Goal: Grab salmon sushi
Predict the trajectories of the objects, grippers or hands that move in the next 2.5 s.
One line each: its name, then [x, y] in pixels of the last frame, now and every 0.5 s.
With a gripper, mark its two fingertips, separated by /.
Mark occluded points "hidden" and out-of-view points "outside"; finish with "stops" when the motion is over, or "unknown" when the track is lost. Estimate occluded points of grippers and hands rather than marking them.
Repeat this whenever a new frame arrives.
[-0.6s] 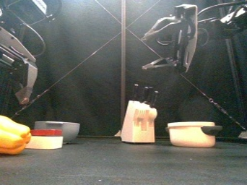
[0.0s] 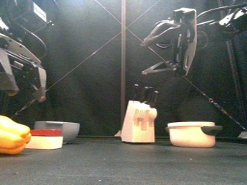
salmon sushi: [44, 139] [44, 139] [44, 139] [44, 139] [45, 139] [47, 136]
robot's left gripper: [46, 91]/[15, 83] [49, 108]/[25, 104] [49, 120]/[28, 118] [50, 122]/[31, 121] [50, 126]/[31, 126] [49, 123]/[35, 122]

